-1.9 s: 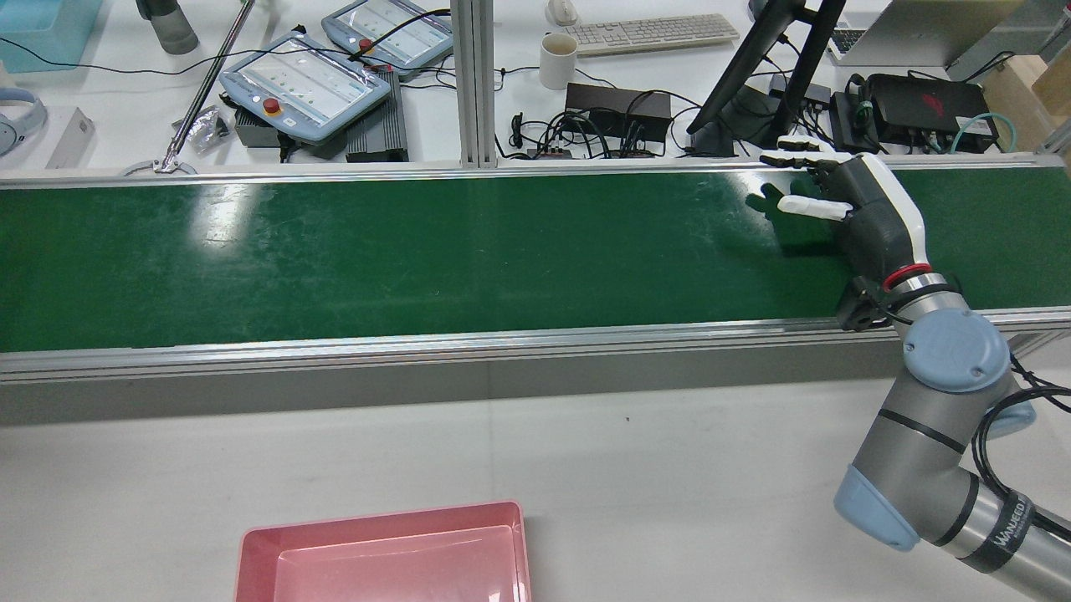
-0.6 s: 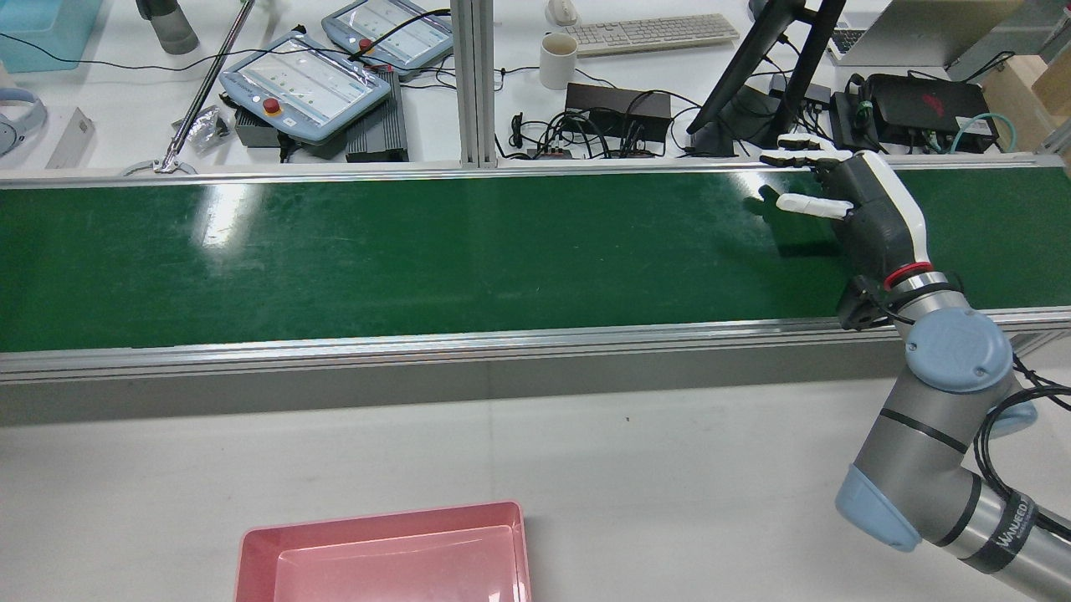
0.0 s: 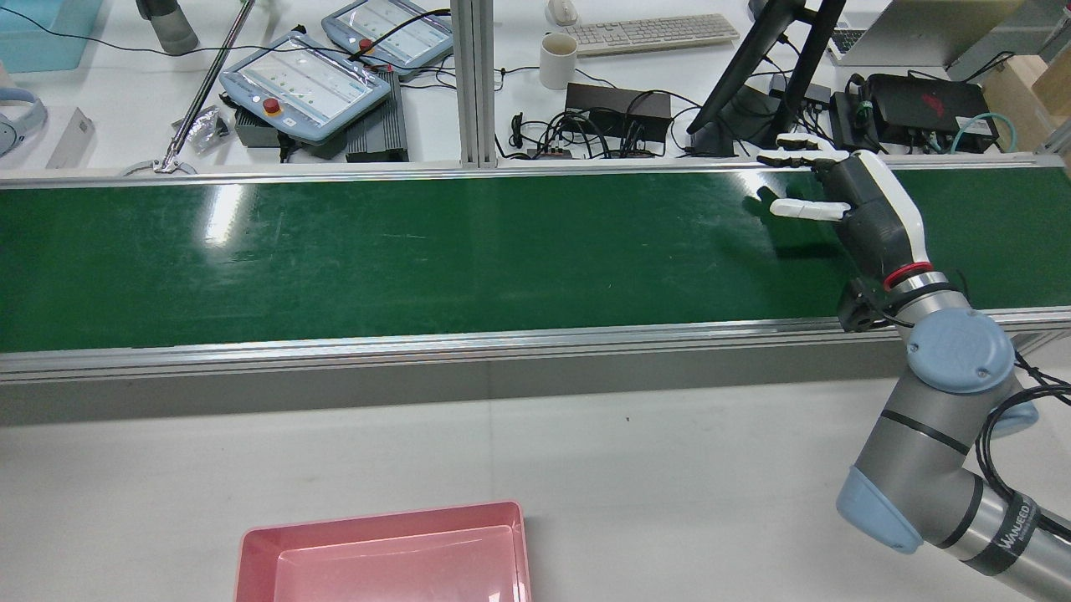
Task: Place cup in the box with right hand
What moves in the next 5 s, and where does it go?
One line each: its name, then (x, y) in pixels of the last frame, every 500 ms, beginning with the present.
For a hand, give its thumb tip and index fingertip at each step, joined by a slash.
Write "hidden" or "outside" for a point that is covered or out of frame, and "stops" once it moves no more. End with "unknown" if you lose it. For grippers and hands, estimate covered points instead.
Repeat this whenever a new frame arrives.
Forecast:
blue plastic cup: hidden (3, 232) (52, 212) (104, 211) (156, 209) (208, 207) (247, 206) (304, 205) (370, 203) (428, 201) (485, 199)

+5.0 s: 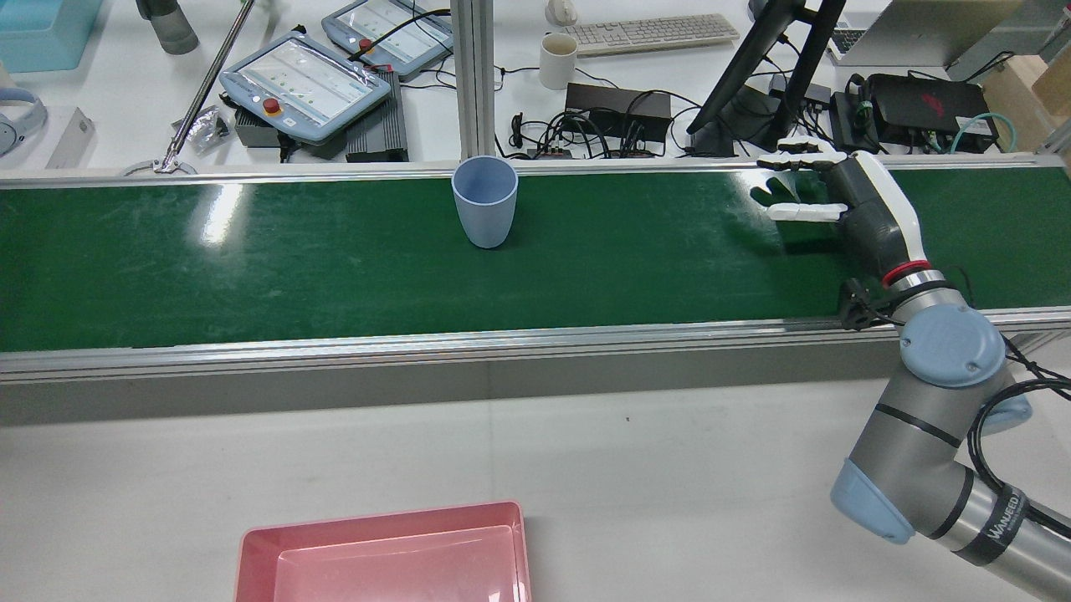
blue plastic cup: (485, 199) (533, 198) (583, 197) (640, 196) (689, 195) (732, 194) (762, 194) (788, 192) (790, 191) (788, 154) (648, 236)
right robot hand: (770, 212)/(756, 162) (772, 209)/(760, 160) (772, 207)/(762, 160) (768, 210)/(758, 163) (766, 211)/(756, 165) (765, 211)/(757, 165) (767, 211)/(759, 164) (769, 209)/(763, 163) (766, 204)/(768, 159) (763, 172)/(773, 114) (619, 301)/(592, 191)

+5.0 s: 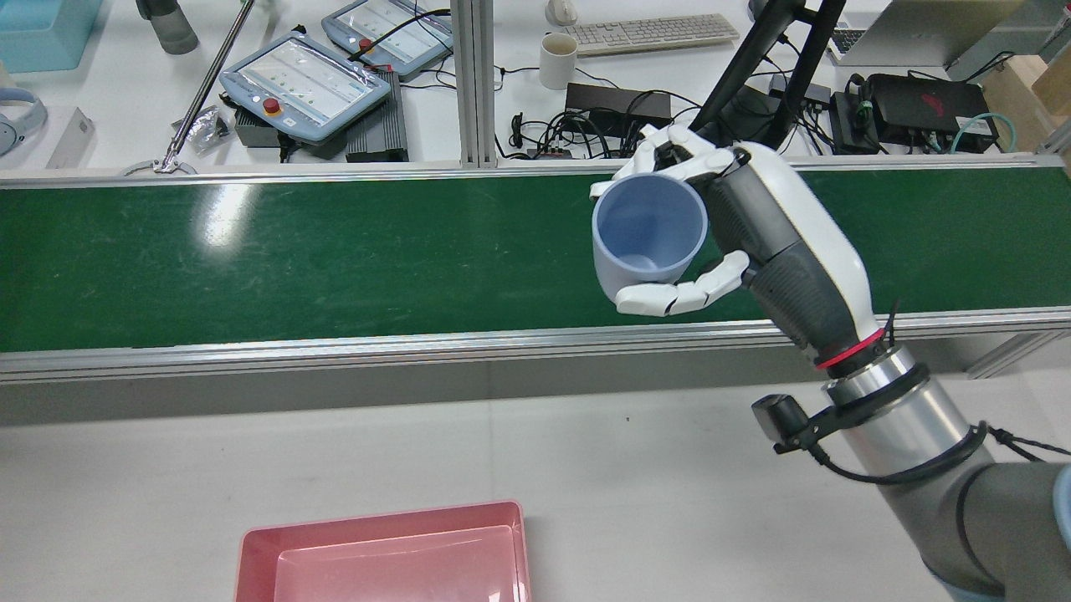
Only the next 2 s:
blue plastic cup: (648, 236) (515, 393) (433, 480) (412, 520) (404, 583)
right robot hand: (619, 301)/(592, 191) (491, 460)/(472, 349) (409, 546)/(398, 437) (393, 540)/(382, 453) (396, 517)/(375, 465)

